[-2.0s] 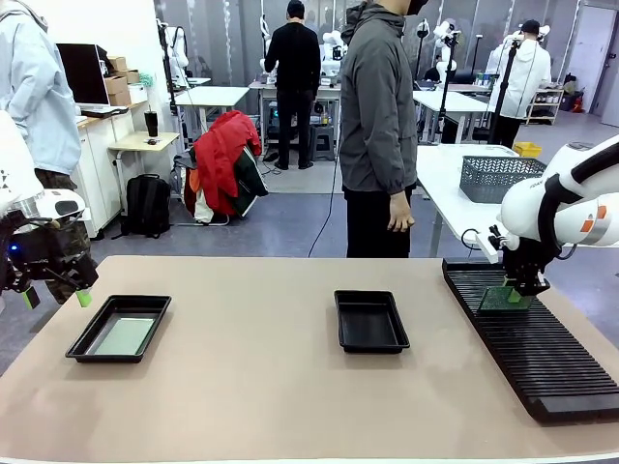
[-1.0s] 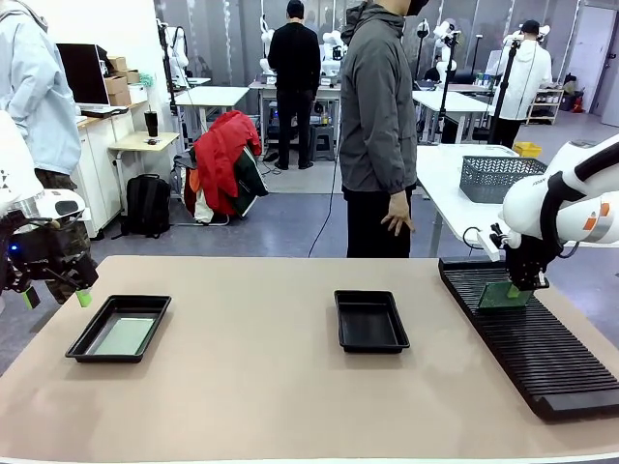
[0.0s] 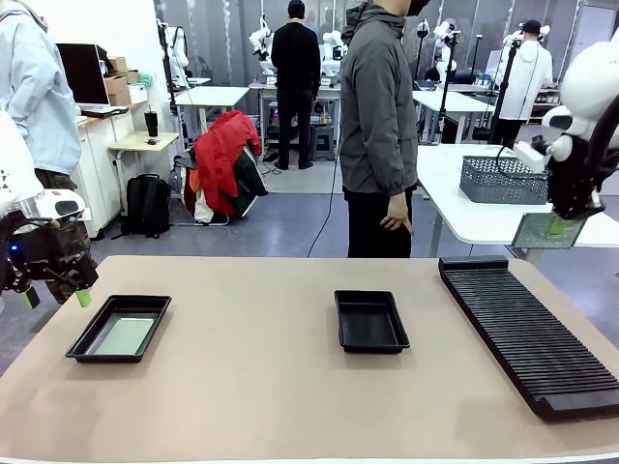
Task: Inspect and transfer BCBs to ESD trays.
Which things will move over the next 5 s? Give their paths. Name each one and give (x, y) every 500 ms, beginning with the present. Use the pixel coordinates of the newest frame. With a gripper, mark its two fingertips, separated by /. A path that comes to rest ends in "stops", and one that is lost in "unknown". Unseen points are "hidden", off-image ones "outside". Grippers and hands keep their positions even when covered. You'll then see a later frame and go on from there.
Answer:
green circuit board: (548, 231) (566, 208) (570, 204) (570, 204) (561, 204) (514, 209) (457, 233) (416, 263) (390, 285) (378, 297) (370, 307)
robot's right gripper: (551, 232)/(551, 233) (572, 206)/(573, 206) (573, 204)/(574, 205) (573, 204)/(574, 205) (572, 204)/(573, 204) (518, 208)/(518, 208) (456, 236)/(455, 236) (415, 267)/(414, 267) (389, 288)/(388, 287) (373, 306)/(373, 305) (365, 315)/(364, 314)

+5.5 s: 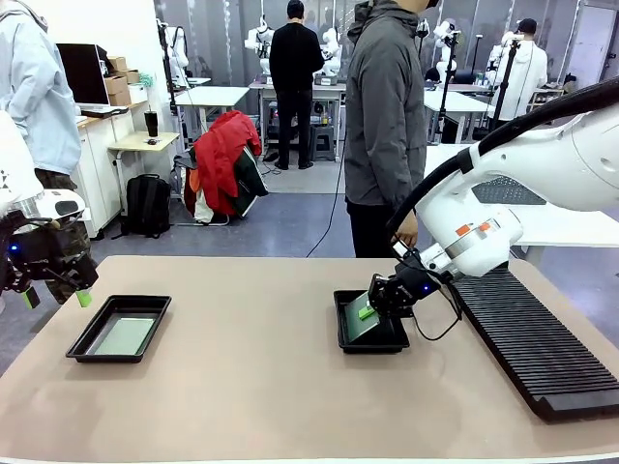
robot's left gripper: (84, 305)/(38, 305) (84, 305)/(38, 305) (84, 305)/(38, 305) (84, 305)/(38, 305) (84, 305)/(38, 305) (84, 305)/(38, 305) (84, 305)/(38, 305) (84, 305)/(38, 305) (84, 305)/(38, 305) (84, 305)/(38, 305) (104, 297)/(56, 299)
robot's right gripper: (362, 318)/(362, 317) (362, 318)/(362, 317) (371, 321)/(358, 310) (391, 315)/(360, 299) (409, 301)/(371, 293) (424, 294)/(383, 289) (424, 294)/(384, 289) (424, 294)/(384, 289) (424, 294)/(384, 289) (424, 294)/(384, 289) (437, 289)/(396, 279)

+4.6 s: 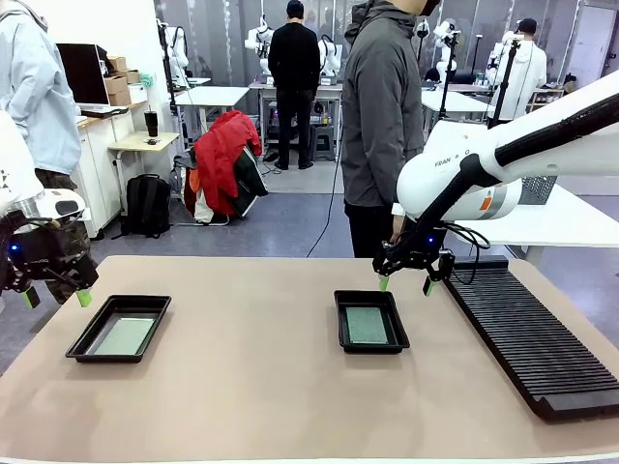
robot's left gripper: (84, 305)/(38, 305) (115, 295)/(67, 298) (189, 279)/(140, 284) (258, 265)/(211, 268) (303, 280)/(257, 283) (333, 289)/(290, 291) (354, 298)/(313, 298) (359, 309)/(320, 308) stops
robot's right gripper: (424, 293)/(384, 289) (442, 288)/(402, 276) (467, 293)/(430, 275) (487, 299)/(455, 276) (499, 300)/(472, 277) stops

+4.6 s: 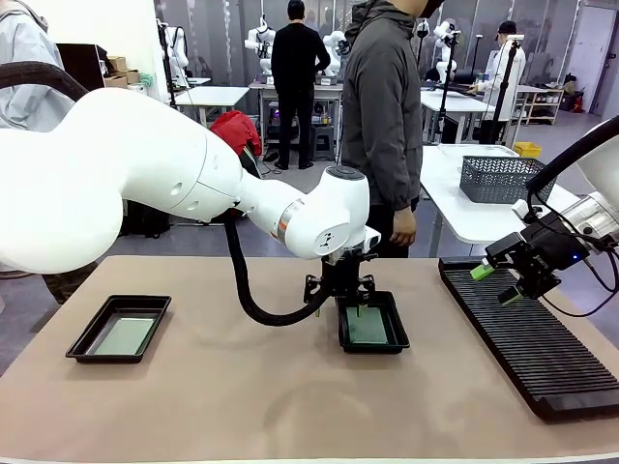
green circuit board: (367, 326) (367, 326) (367, 326) (367, 326) (367, 326) (367, 326) (369, 324) (371, 317) (369, 312) (347, 304) (300, 307)
black plastic tray: (370, 322) (370, 322) (370, 322) (370, 322) (370, 322) (370, 322) (374, 321) (375, 314) (371, 309) (347, 301) (297, 304)
robot's left gripper: (358, 313)/(320, 312) (358, 313)/(320, 312) (354, 315)/(323, 314) (350, 316)/(329, 316) (344, 318)/(336, 318) (342, 317)/(340, 317) (343, 316)/(341, 316) (346, 305)/(344, 305) (343, 304)/(342, 304) (324, 296)/(323, 296) (275, 298)/(274, 298)

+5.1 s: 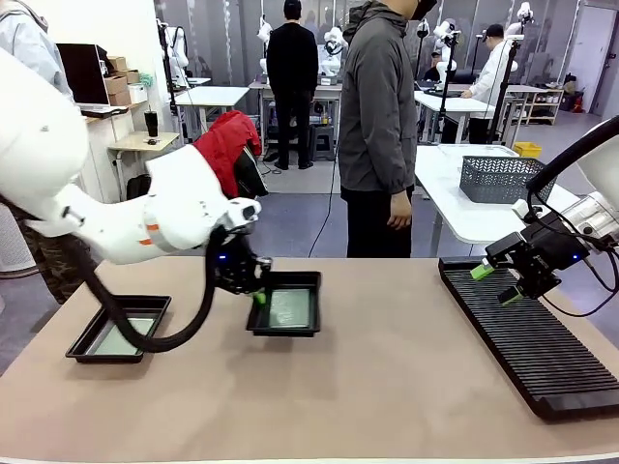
green circuit board: (289, 308) (263, 316) (236, 324) (210, 332) stops
black plastic tray: (285, 304) (259, 312) (232, 319) (205, 327) stops
robot's left gripper: (261, 299)/(260, 300) (197, 304)/(196, 304) (183, 312)/(182, 313) (183, 322)/(181, 322) (182, 326)/(180, 326) (182, 326)/(181, 326) (186, 325)/(178, 327) (194, 316)/(169, 323) (188, 311)/(148, 317) (177, 308)/(133, 309) (177, 307)/(133, 307)

